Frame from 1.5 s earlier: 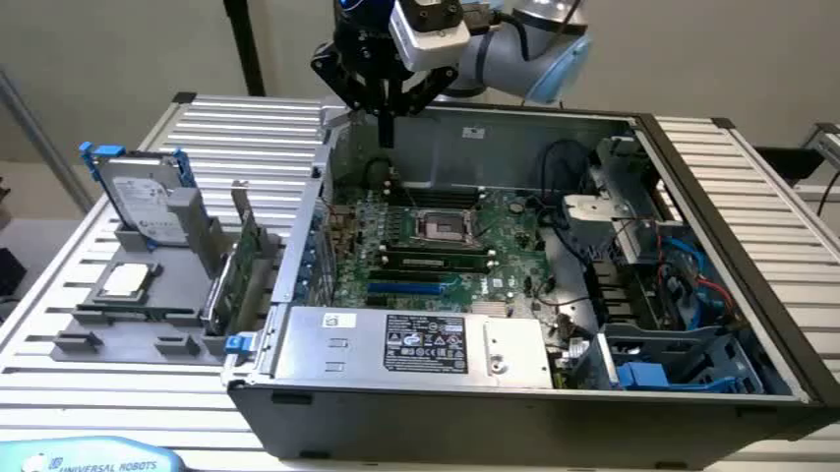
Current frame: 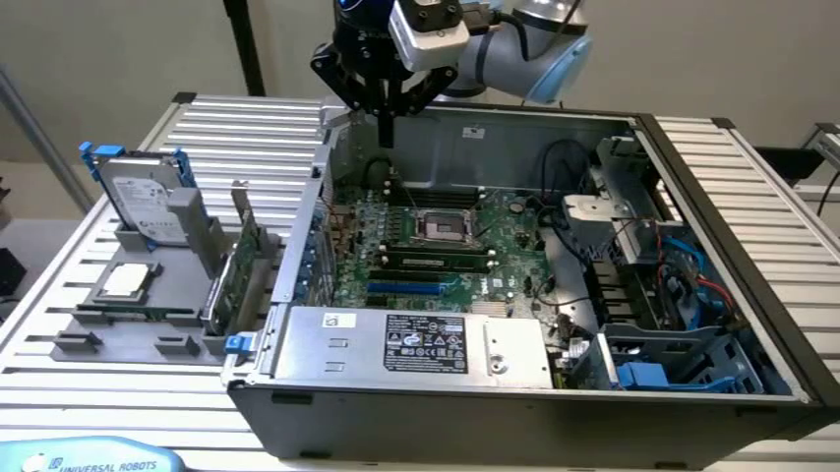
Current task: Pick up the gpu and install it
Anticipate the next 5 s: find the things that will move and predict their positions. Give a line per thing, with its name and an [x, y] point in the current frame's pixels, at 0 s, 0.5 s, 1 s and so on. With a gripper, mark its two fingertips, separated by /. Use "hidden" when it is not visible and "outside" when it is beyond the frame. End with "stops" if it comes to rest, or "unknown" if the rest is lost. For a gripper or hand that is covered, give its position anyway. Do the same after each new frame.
gripper: [387, 145]/[387, 145] [368, 148]/[367, 148] [344, 153]/[344, 153] [320, 159]/[320, 159] [296, 165]/[295, 165] [272, 170]/[271, 170] [248, 176]/[248, 175] [226, 180]/[226, 180] [204, 183]/[203, 183] stops

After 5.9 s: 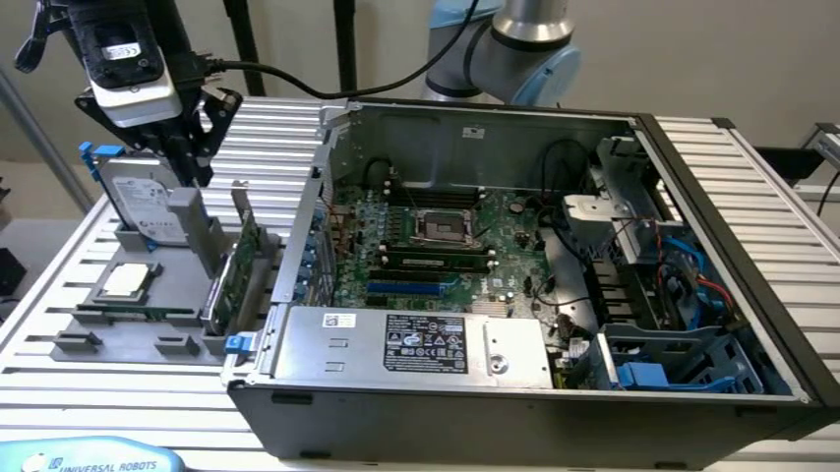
gripper: [203, 183]/[195, 182] [214, 183]/[183, 181] [220, 186]/[175, 183] [222, 193]/[178, 190] [225, 199]/[181, 196] [227, 206]/[184, 203] [229, 212]/[187, 210] [231, 219]/[190, 216] [233, 225]/[192, 223] [235, 233]/[194, 230] [236, 240]/[196, 237]

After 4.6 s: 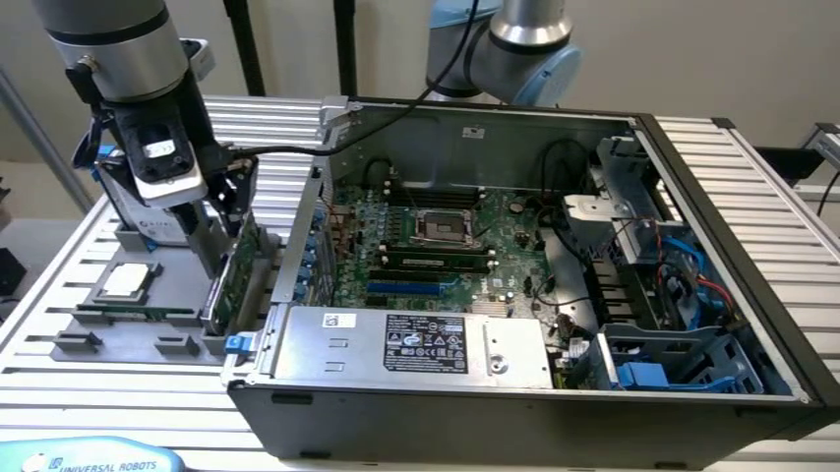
gripper: [235, 234]/[195, 231] [236, 241]/[197, 238] [238, 248]/[199, 246] [240, 255]/[201, 253] [242, 261]/[203, 258] [244, 266]/[206, 264] [247, 271]/[209, 269] stops

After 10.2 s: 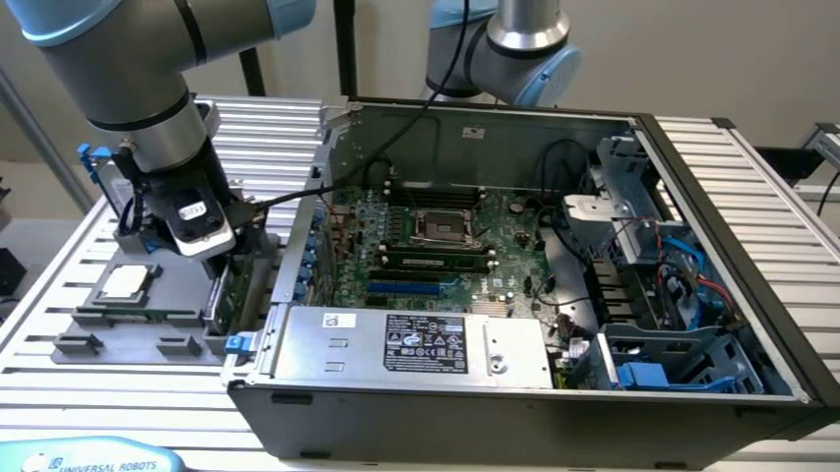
green graphics card: [232, 273] [232, 272] [231, 270] [229, 267] [226, 262] [222, 255] [219, 244] [215, 232] [213, 220] [214, 205] [215, 191]
gripper: [238, 272]/[223, 272] [238, 272]/[223, 272] [237, 269]/[222, 270] [236, 265]/[221, 266] [233, 259]/[218, 259] [229, 248]/[213, 249] [224, 234]/[208, 235] [221, 219]/[204, 220] [220, 203]/[203, 204] [221, 186]/[203, 186] [223, 168]/[205, 168]

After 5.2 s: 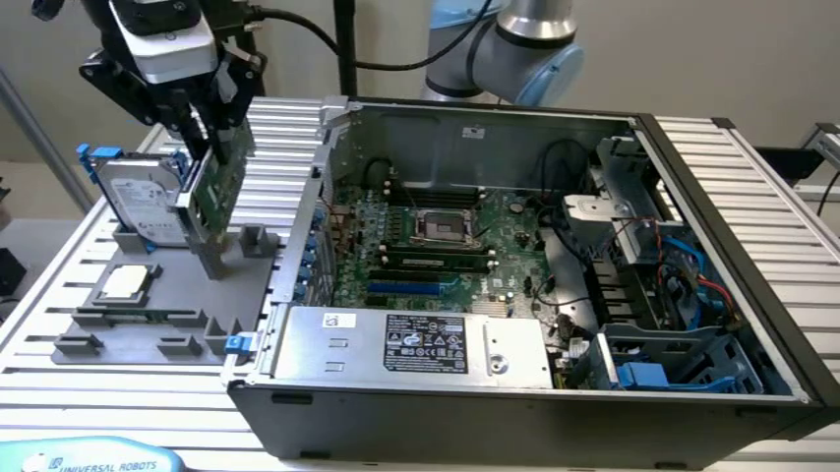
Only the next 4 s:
green graphics card: [215, 185] [225, 162] [240, 145] [259, 130] [285, 133] [311, 136] [337, 138] [366, 145] [395, 153]
gripper: [225, 160]/[206, 160] [233, 139]/[213, 139] [248, 116]/[228, 116] [272, 104]/[252, 104] [300, 104]/[279, 104] [326, 106]/[305, 106] [353, 114]/[333, 113] [380, 123]/[360, 122] [406, 131]/[387, 131]

